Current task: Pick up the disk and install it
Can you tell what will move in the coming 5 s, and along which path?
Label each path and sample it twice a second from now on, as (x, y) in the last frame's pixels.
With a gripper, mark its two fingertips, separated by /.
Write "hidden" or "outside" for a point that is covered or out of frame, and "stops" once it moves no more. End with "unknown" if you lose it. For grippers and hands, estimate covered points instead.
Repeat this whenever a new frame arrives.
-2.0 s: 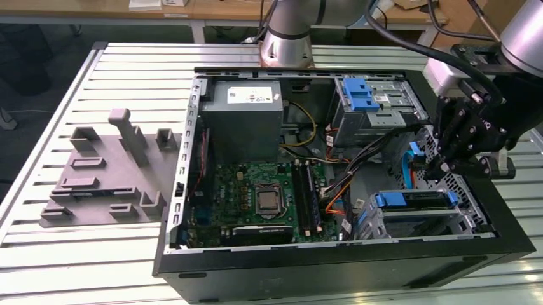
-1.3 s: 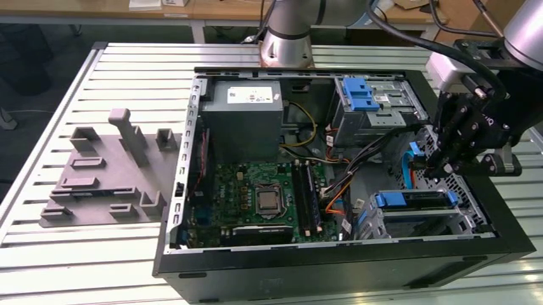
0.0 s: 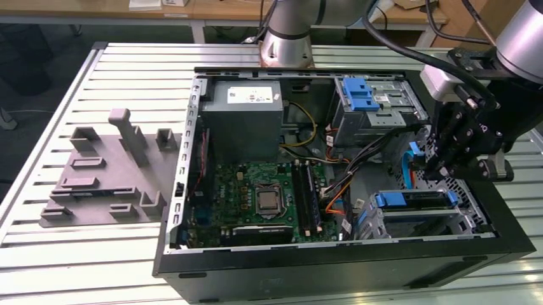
gripper: (432, 170)/(436, 178) (433, 172)/(435, 176) (433, 172)/(434, 176) (433, 174)/(435, 178) (435, 181)/(437, 185) (435, 182)/(437, 187) (434, 185)/(435, 189) stops

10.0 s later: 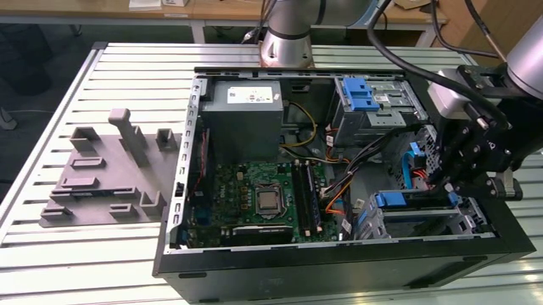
gripper: (436, 183)/(440, 192) (438, 185)/(439, 188) (439, 186)/(439, 186) (439, 186)/(439, 186) (439, 186)/(439, 186) (433, 186)/(433, 187) (420, 187)/(420, 187) (421, 185)/(421, 186) (427, 178)/(427, 179) (433, 170)/(433, 170) (432, 162)/(432, 162)

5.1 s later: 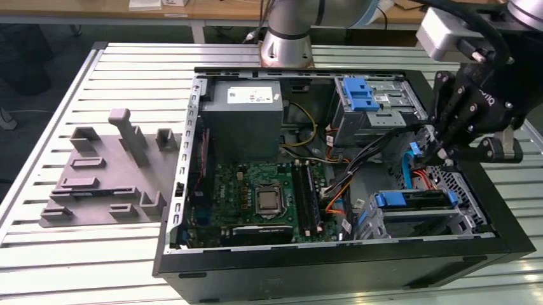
gripper: (431, 160)/(431, 160) (425, 156)/(425, 156) (423, 154)/(423, 155) (423, 154)/(425, 158) (419, 151)/(423, 160) (415, 148)/(421, 161) (414, 147)/(419, 159) (415, 149)/(421, 162) (416, 153)/(422, 166) (419, 162)/(421, 166) (418, 168)/(420, 171)

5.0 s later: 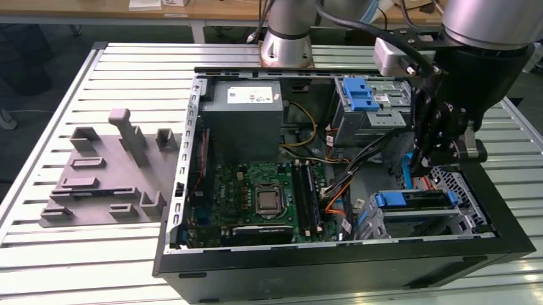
gripper: (418, 168)/(420, 171) (417, 171)/(419, 175) (417, 170)/(418, 174) (418, 171)/(419, 175) (419, 175)/(421, 179) (419, 182)/(421, 186) (420, 184)/(422, 188) (421, 186)/(423, 189) stops

